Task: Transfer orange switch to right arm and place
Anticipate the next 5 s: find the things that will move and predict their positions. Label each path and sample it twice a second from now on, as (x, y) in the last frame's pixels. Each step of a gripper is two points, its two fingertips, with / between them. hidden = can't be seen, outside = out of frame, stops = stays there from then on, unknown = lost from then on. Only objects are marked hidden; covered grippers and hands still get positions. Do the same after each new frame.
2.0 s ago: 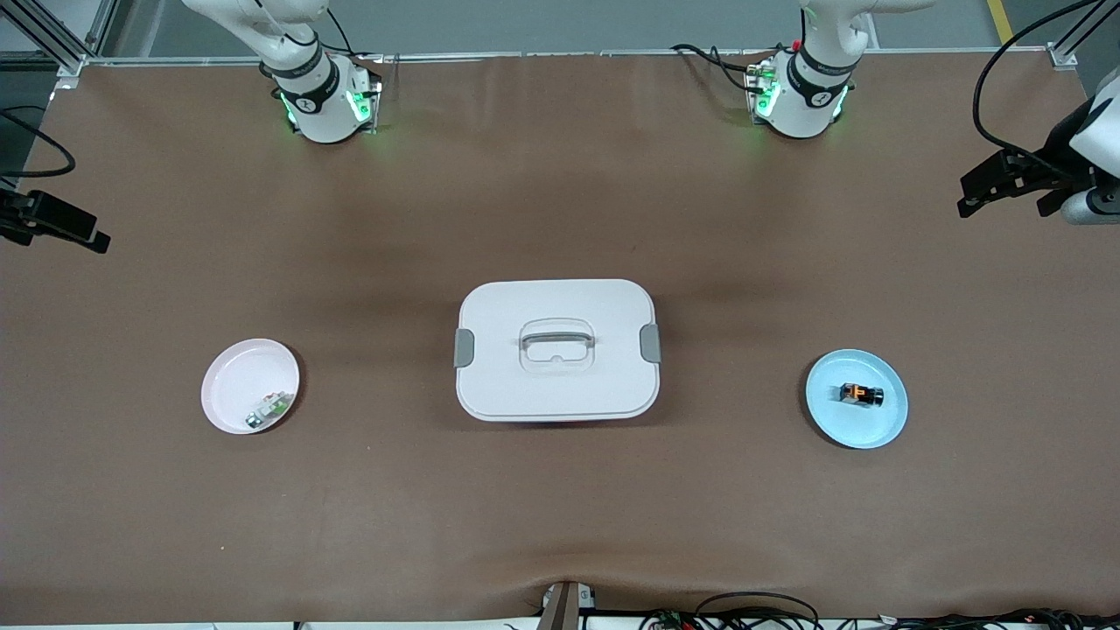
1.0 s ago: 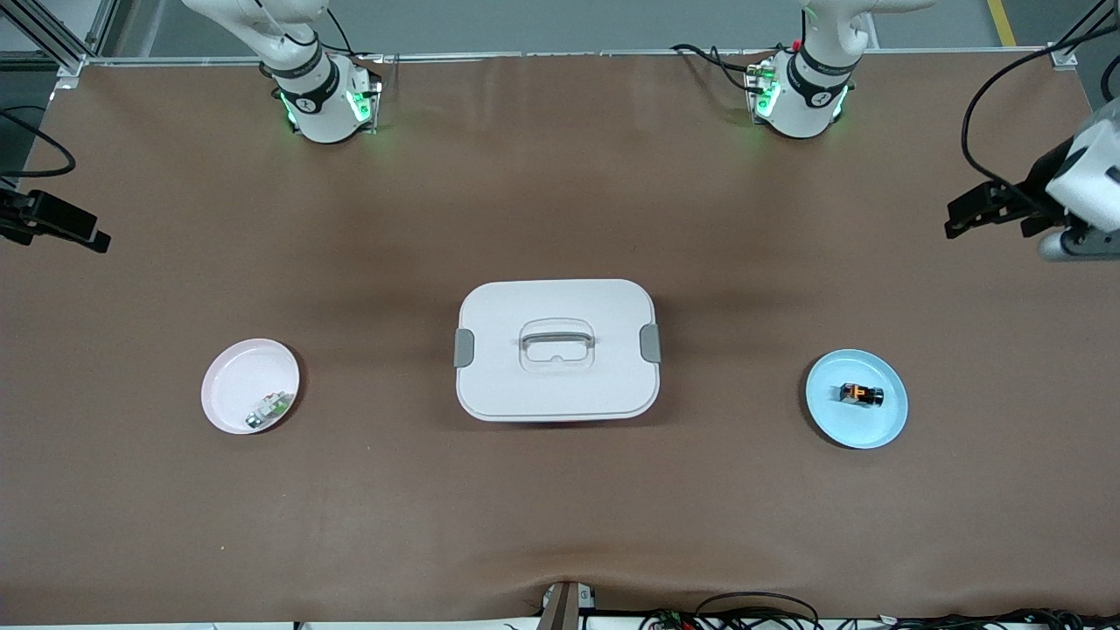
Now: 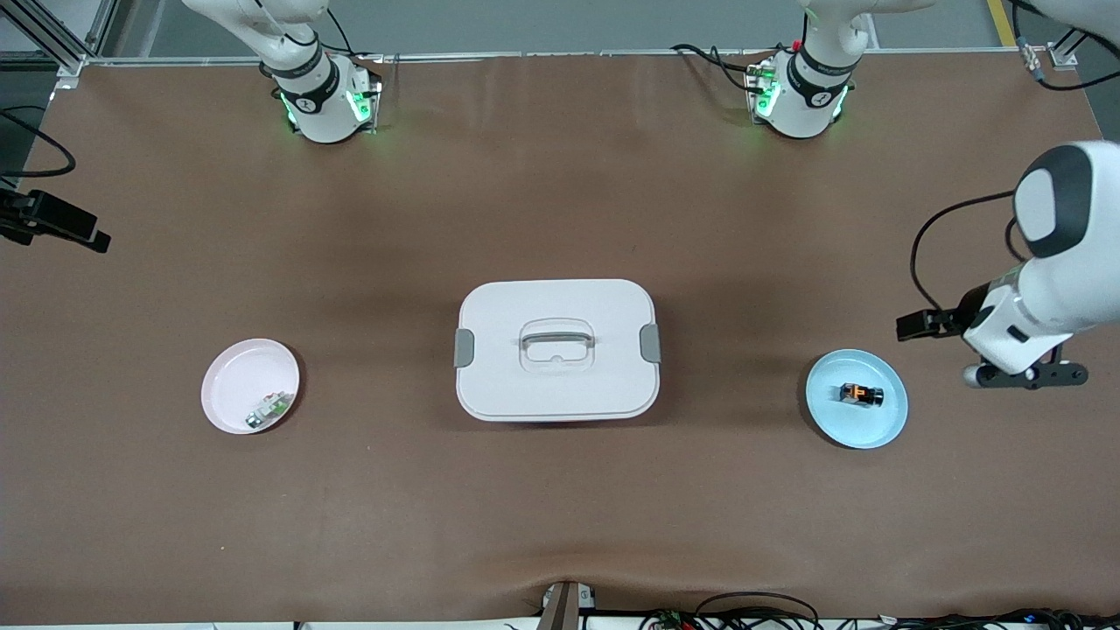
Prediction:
robot's left gripper: (901, 337)/(960, 335) (880, 361)/(936, 361) (863, 374)/(916, 381) (854, 388)/(906, 397) (846, 390)/(896, 399) (842, 395)/(891, 404) (837, 398)/(886, 405) (837, 398)/(885, 405) (841, 400)/(877, 404) (838, 405)/(874, 404) (848, 412)/(881, 399)

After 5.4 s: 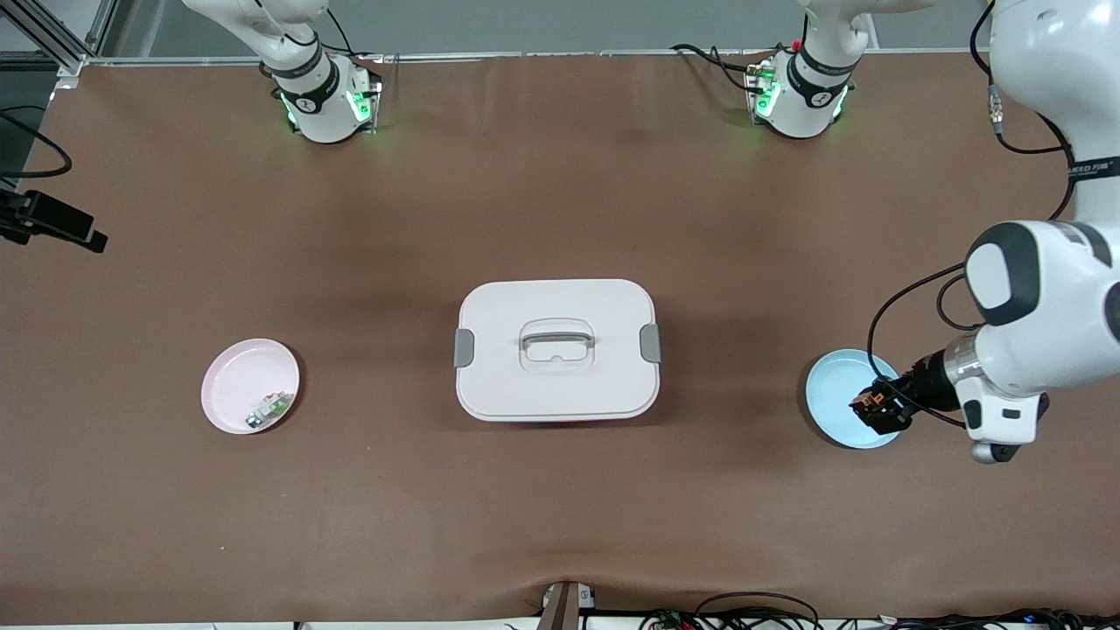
orange and black switch: (868, 406) (821, 389) (774, 372) (683, 331) (588, 283) (497, 237) (448, 219) stops
robot's left gripper: (866, 419)/(889, 392) (851, 412)/(860, 372) (785, 397)/(784, 351) (695, 361)/(694, 312) (594, 302)/(597, 252) (501, 261)/(501, 213) (443, 235)/(448, 192) stops
robot's right gripper: (31, 237)/(101, 244) (29, 237)/(99, 245) (27, 238)/(97, 246) (29, 236)/(99, 243) (125, 232)/(175, 222) (227, 246)/(258, 224) (281, 250)/(309, 223) (340, 245)/(373, 219) (384, 225)/(423, 199) (399, 225)/(442, 200) (423, 232)/(467, 208)

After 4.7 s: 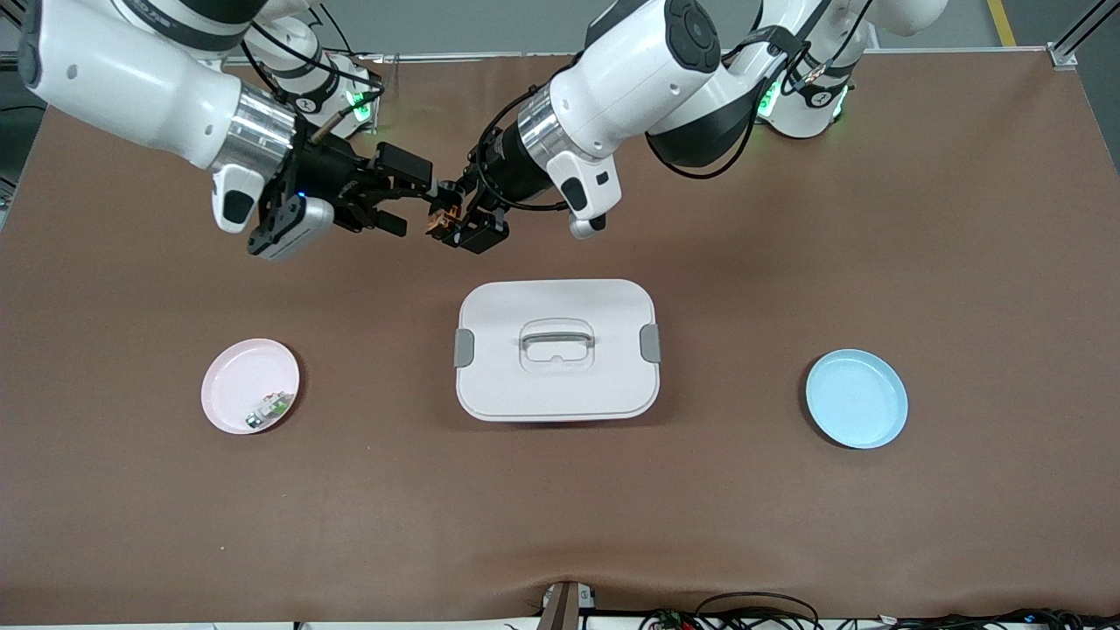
orange and black switch: (443, 222) (443, 222) (443, 222) (442, 222) (440, 222) (430, 224) (374, 247) (291, 286) (208, 325) (213, 338) (219, 351)
robot's left gripper: (447, 242)/(451, 198) (447, 242)/(452, 198) (447, 242)/(452, 198) (447, 243)/(452, 199) (449, 245)/(454, 196) (452, 249)/(459, 191) (506, 282)/(510, 226) (697, 326)/(686, 265) (864, 352)/(855, 287) (998, 332)/(1006, 273) (1020, 309)/(1061, 273)
robot's right gripper: (407, 228)/(451, 203) (425, 230)/(469, 208) (427, 230)/(469, 210) (447, 225)/(467, 215) (447, 226)/(467, 216) (438, 231)/(459, 222) (361, 242)/(382, 224) (266, 280)/(280, 256) (205, 338)/(214, 313) (193, 363)/(199, 340) (209, 366)/(217, 345)

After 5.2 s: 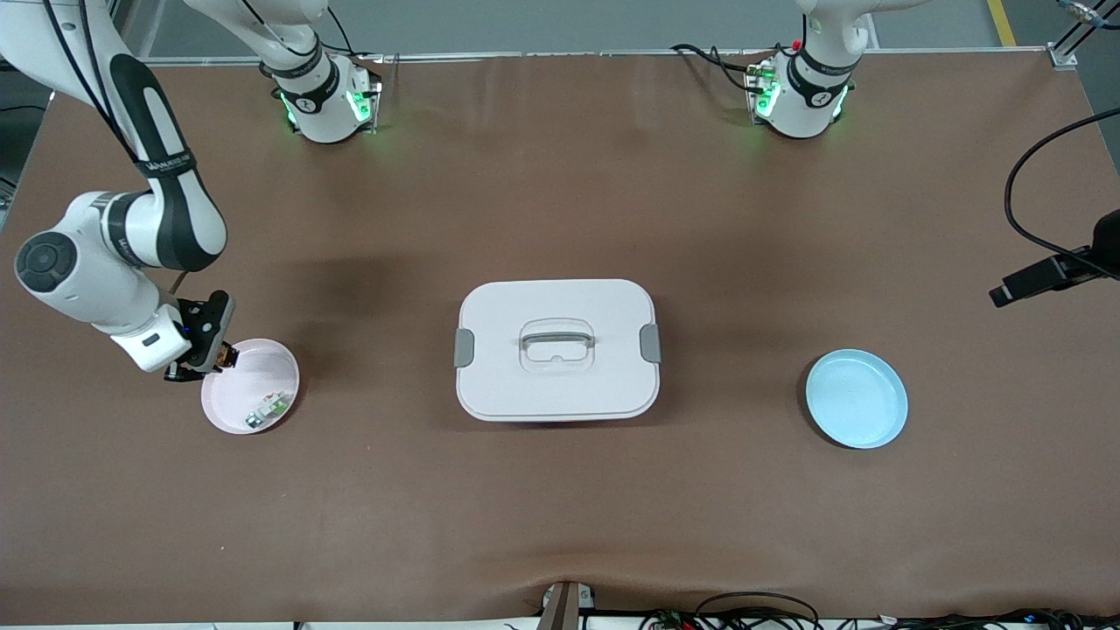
orange and black switch: (222, 357) (233, 369) (243, 374) stops
robot's left gripper: (998, 300)/(1056, 283) (973, 290)/(1037, 286) (984, 302)/(1049, 297) (967, 301)/(1034, 299) (932, 296)/(1000, 297) (932, 265)/(998, 265) (952, 256)/(1019, 254) (965, 221)/(1035, 220) (959, 214)/(1028, 213) stops
robot's right gripper: (214, 369)/(222, 348) (224, 381)/(231, 361) (238, 388)/(245, 368) (241, 388)/(248, 370) (244, 388)/(250, 369) (231, 398)/(245, 357) (177, 376)/(204, 330) (84, 357)/(129, 311) (35, 342)/(94, 305) (16, 297)/(87, 290) outside/(47, 259)

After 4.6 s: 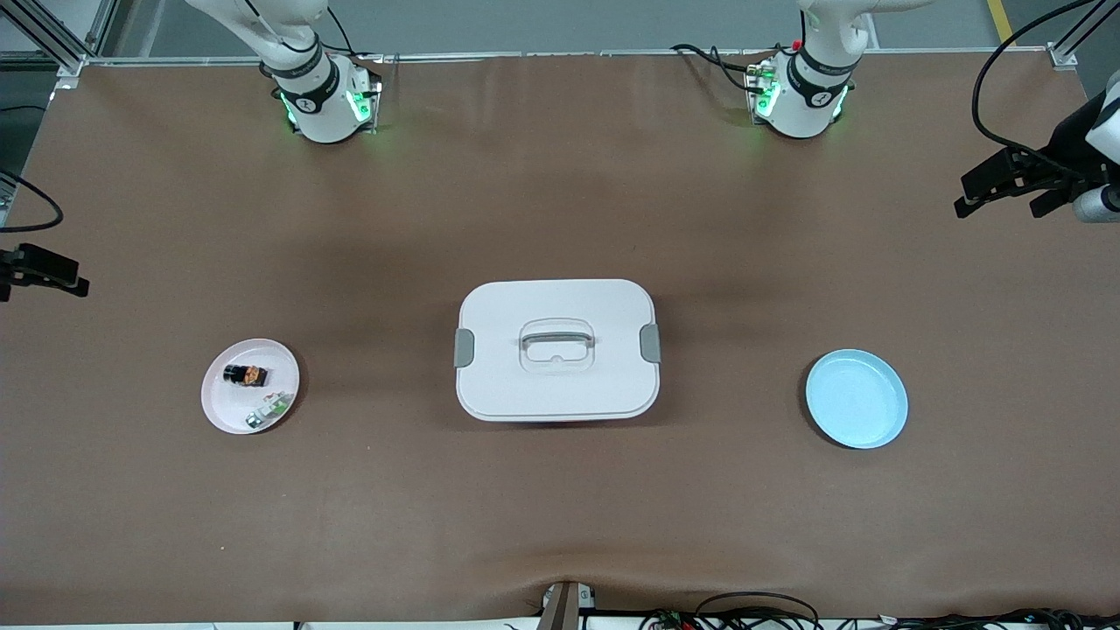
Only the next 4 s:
robot's right gripper: (10, 294)/(82, 289) outside/(52, 257) (5, 236)/(77, 230) (21, 234)/(93, 227) (20, 233)/(92, 228) (23, 224)/(97, 216) (20, 219)/(97, 212) stops

